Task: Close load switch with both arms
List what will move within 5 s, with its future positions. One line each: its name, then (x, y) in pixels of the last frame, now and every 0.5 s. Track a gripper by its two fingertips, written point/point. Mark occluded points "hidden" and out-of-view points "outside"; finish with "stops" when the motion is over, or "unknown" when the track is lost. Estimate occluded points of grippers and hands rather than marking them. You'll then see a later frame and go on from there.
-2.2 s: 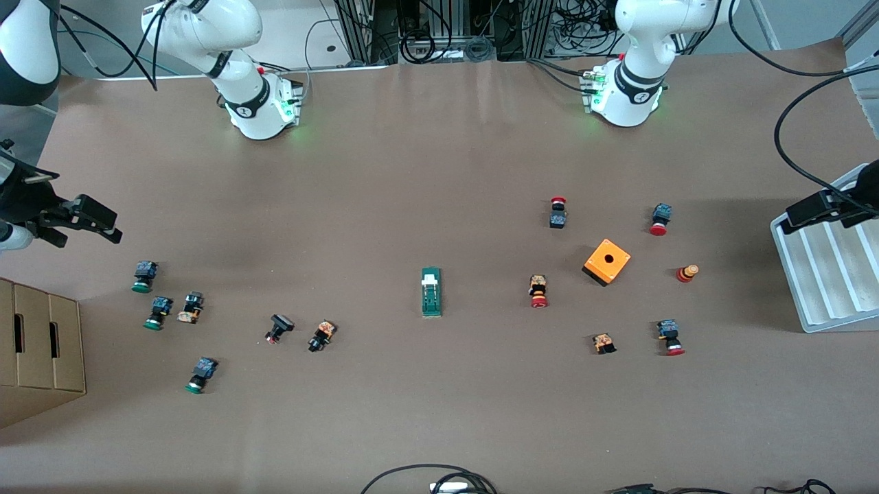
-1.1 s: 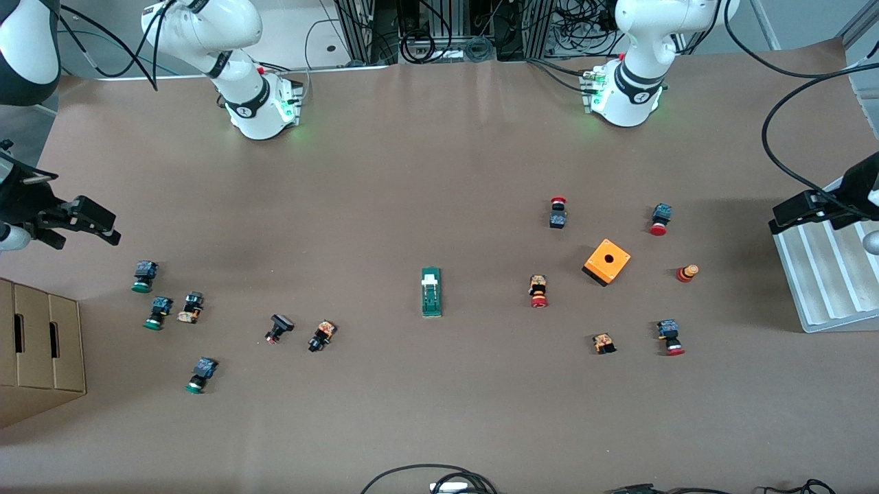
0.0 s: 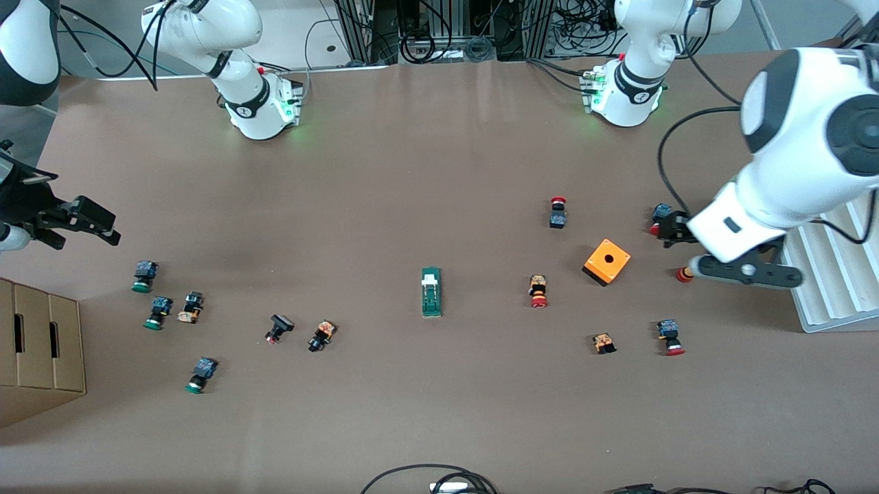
robot's left gripper: (671, 242)/(727, 249) (622, 248)/(677, 261) (567, 257)/(621, 265) (520, 248)/(573, 246) (468, 234)/(518, 224) (436, 246)/(481, 232) (411, 247)/(453, 234) (393, 246)/(432, 235) (399, 256)/(436, 246) (399, 261)/(436, 253) (405, 265)/(440, 257)

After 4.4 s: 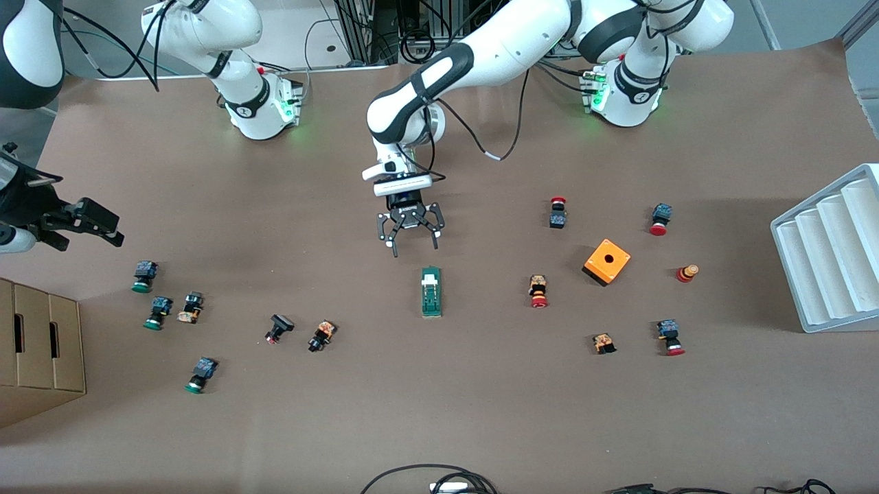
robot's left gripper: (398, 260)/(435, 252) (404, 264)/(440, 257) (411, 267)/(446, 259) (412, 269)/(447, 262) (413, 271)/(447, 264) (411, 273)/(445, 267) (411, 274)/(446, 269) (412, 275)/(446, 270) (417, 279)/(448, 274) (416, 275)/(447, 269) (418, 268)/(447, 261)
robot's right gripper: (70, 246)/(120, 242) (74, 250)/(124, 246) (93, 256)/(141, 252) (132, 263)/(179, 259) (208, 276)/(251, 280) (294, 294)/(331, 304) (372, 299)/(403, 319) (401, 295)/(425, 321) (419, 285)/(439, 314) stops

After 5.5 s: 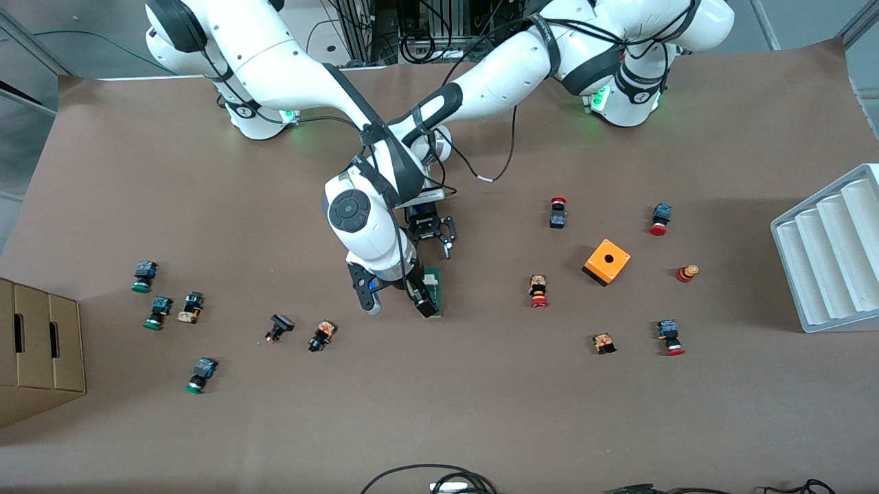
robot's right gripper: (420, 281)/(434, 311) (422, 281)/(434, 311) (422, 282)/(433, 313) (422, 283)/(432, 314) (423, 280)/(432, 311) (424, 279)/(432, 311) (425, 278)/(433, 310) (425, 278)/(434, 310) (421, 278)/(428, 308) (428, 263)/(433, 290) (429, 259)/(434, 283)

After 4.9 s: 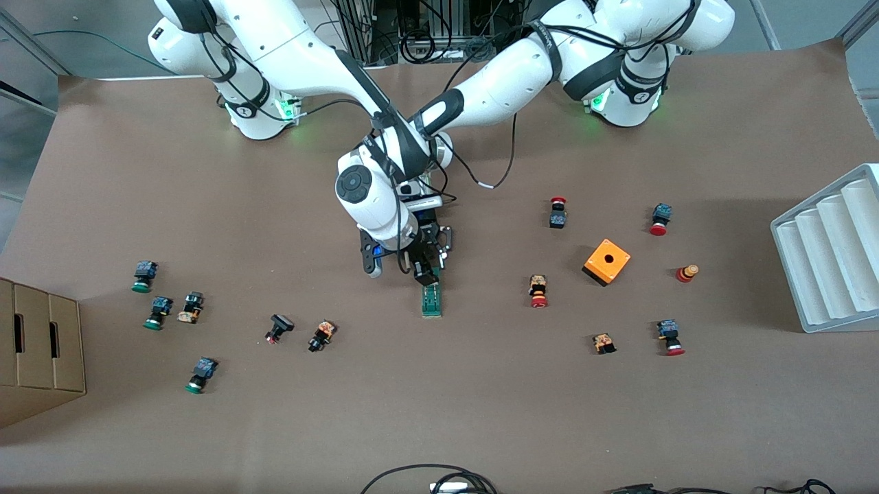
robot's right gripper: (431, 257)/(435, 282) (427, 264)/(432, 287) (433, 267)/(438, 288) (434, 269)/(438, 289) (433, 272)/(437, 292) (432, 276)/(436, 293) (433, 276)/(436, 293) (433, 276)/(437, 293) (434, 280)/(437, 296) (432, 289)/(434, 303) (433, 293)/(434, 300)

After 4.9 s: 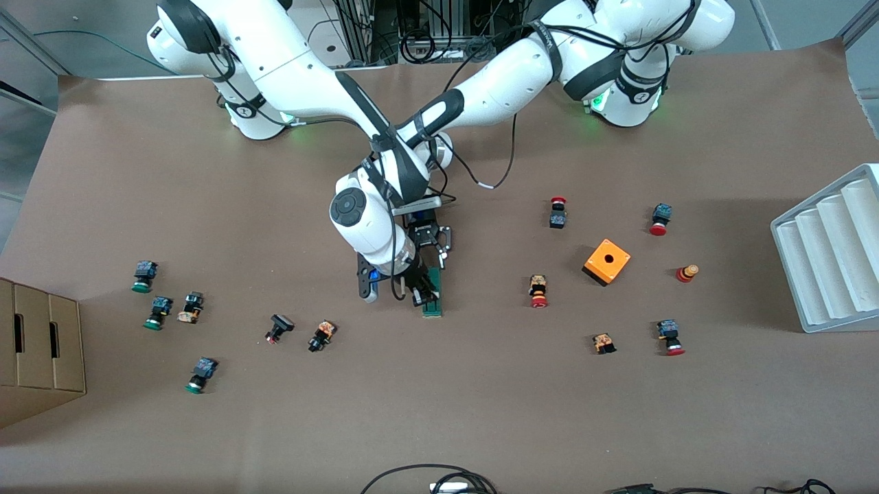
white-tipped load switch lever: (430, 292) (430, 292) (431, 296) (431, 301) (431, 306) stops
robot's left gripper: (421, 276)/(443, 272) (421, 276)/(443, 272) (421, 276)/(443, 272) (421, 276)/(443, 272) (421, 276)/(443, 272) (421, 276)/(443, 272) (420, 276)/(443, 271) (408, 273)/(441, 266) (406, 271)/(440, 264) (393, 259)/(430, 251) (385, 249)/(424, 241)
robot's right gripper: (433, 292)/(434, 301) (433, 293)/(434, 299) (434, 294)/(435, 300) (434, 299)/(435, 306) (434, 306)/(435, 313) (431, 323)/(432, 330) (429, 324)/(430, 339) (408, 316)/(412, 351) (342, 290)/(353, 328) (252, 266)/(274, 296) (158, 246)/(197, 251)

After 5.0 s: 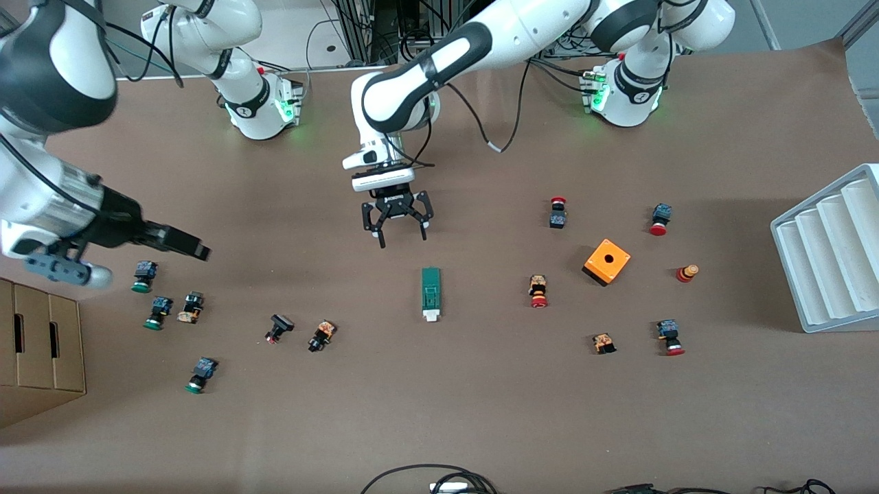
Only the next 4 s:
robot's left gripper: (385, 250)/(424, 242) (386, 234)/(429, 226) (404, 224)/(451, 218) (431, 229)/(483, 227) (495, 240)/(555, 240) (542, 254)/(604, 254) (627, 271)/(689, 267) (741, 264)/(801, 258) (774, 251)/(833, 243)
robot's right gripper: (167, 247)/(205, 254) (88, 236)/(134, 229) (53, 225)/(101, 217) (48, 225)/(98, 216) (47, 222)/(97, 213) (58, 222)/(108, 212) stops

